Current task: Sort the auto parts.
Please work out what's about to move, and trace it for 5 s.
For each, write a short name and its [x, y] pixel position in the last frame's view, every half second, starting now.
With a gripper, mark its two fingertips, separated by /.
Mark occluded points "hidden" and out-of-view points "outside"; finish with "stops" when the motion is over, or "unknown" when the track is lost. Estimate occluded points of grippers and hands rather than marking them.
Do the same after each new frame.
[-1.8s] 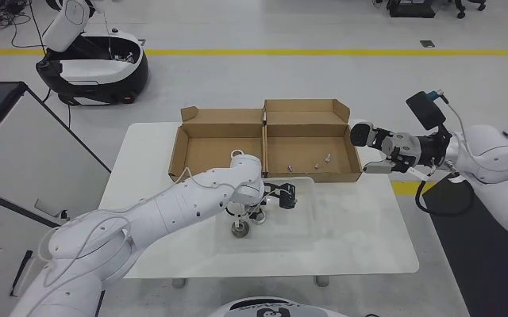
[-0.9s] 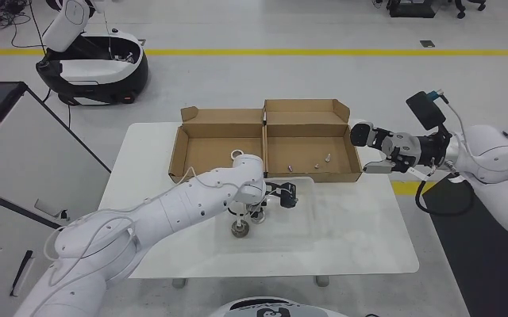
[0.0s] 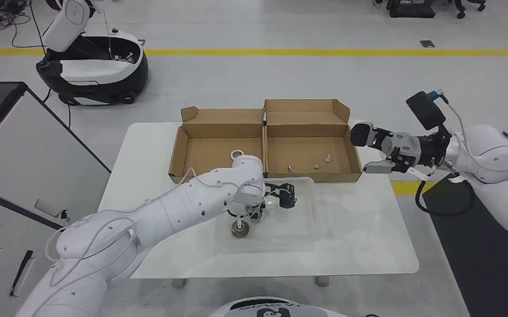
silver metal ring: [257, 216] [268, 205] [278, 193] [271, 183] [252, 173] [221, 179] [193, 161] [165, 144] [167, 145] [176, 151] [186, 158]
robot's left gripper: [256, 211]/[256, 212] [269, 200]/[269, 200] [284, 182]/[284, 183] [281, 169]/[281, 170] [248, 163]/[248, 165] [231, 160]/[231, 162] [231, 159]/[231, 161] [182, 122]/[182, 124] [204, 127]/[204, 130] [183, 126]/[183, 128] [192, 134]/[192, 136]

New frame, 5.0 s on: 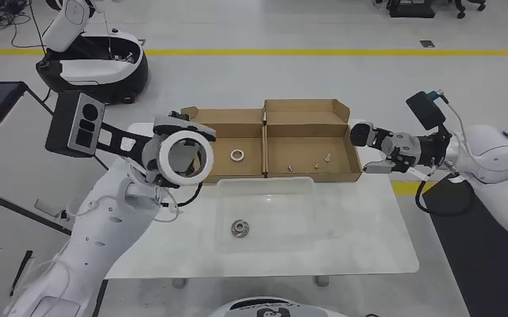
silver metal ring: [186, 158] [186, 163] [178, 157] [199, 149] [269, 125] [306, 114] [296, 114] [265, 113] [240, 123] [229, 143] [226, 149]
robot's left gripper: [192, 134]/[192, 136] [193, 139]/[193, 142] [184, 132]/[183, 134] [184, 132]/[184, 134] [294, 97]/[295, 99] [312, 101]/[313, 102] [299, 107]/[299, 108] [266, 102]/[266, 103] [236, 117]/[236, 118] [229, 142]/[229, 142] [227, 142]/[227, 143]

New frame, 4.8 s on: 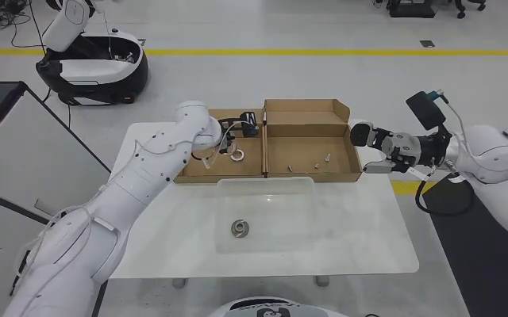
silver metal ring: [229, 147] [223, 151] [218, 155] [218, 159] [218, 159] [218, 159] [218, 159] [218, 159] [218, 159] [218, 159] hidden
robot's left gripper: [228, 143]/[228, 143] [223, 144]/[223, 145] [217, 151]/[217, 151] [217, 155]/[217, 156] [216, 149]/[218, 162] [223, 133]/[226, 155] [256, 113]/[253, 156] [277, 124]/[268, 172] [282, 123]/[272, 173] [274, 144]/[263, 191] [259, 169]/[251, 217]

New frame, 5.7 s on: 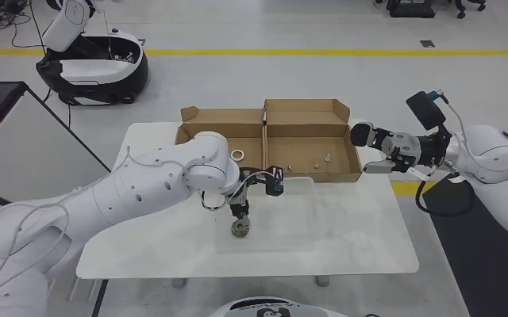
metal flange with holes: [240, 228] [240, 228] [240, 228] [240, 228] [240, 225] [240, 222] [240, 222] [241, 222] [241, 220] stops
robot's left gripper: [248, 180]/[246, 227] [242, 190]/[241, 235] [242, 201]/[241, 233] [241, 212]/[241, 235] [241, 214]/[240, 235] [242, 203]/[242, 223] [242, 207]/[242, 228] [239, 211]/[239, 229] stops

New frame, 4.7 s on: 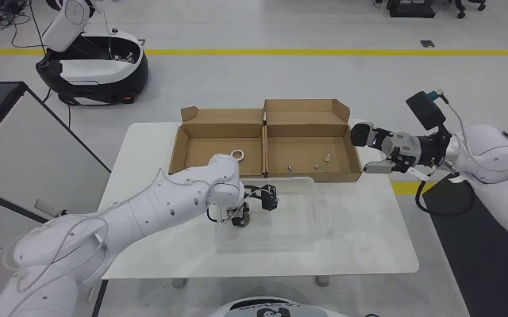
metal flange with holes: [241, 219] [243, 215] [248, 208] [259, 193] [265, 179] [268, 164] [243, 167] [228, 166] [225, 161] stops
robot's left gripper: [240, 210]/[240, 226] [240, 215]/[241, 222] [247, 204]/[247, 211] [256, 188]/[256, 196] [262, 174]/[261, 182] [268, 159]/[267, 169] [250, 160]/[249, 172] [229, 159]/[226, 172] [225, 150]/[222, 165] stops

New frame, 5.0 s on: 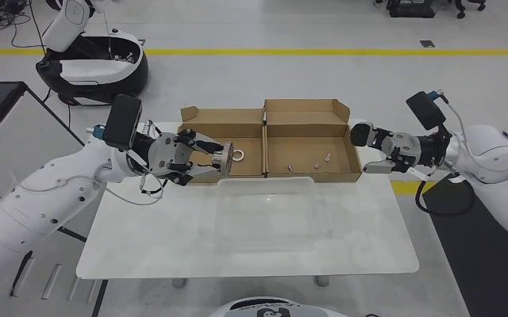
metal flange with holes: [225, 160] [210, 144] [169, 121] [175, 125] [169, 123] [134, 111] [167, 126] [164, 128] [141, 115] [141, 115] [183, 117]
robot's left gripper: [225, 150]/[222, 165] [210, 133]/[206, 150] [169, 110]/[162, 129] [180, 119]/[176, 136] [167, 111]/[161, 129] [130, 99]/[122, 118] [172, 120]/[168, 137] [157, 115]/[151, 133] [142, 105]/[135, 123] [142, 105]/[135, 123] [177, 107]/[172, 125]

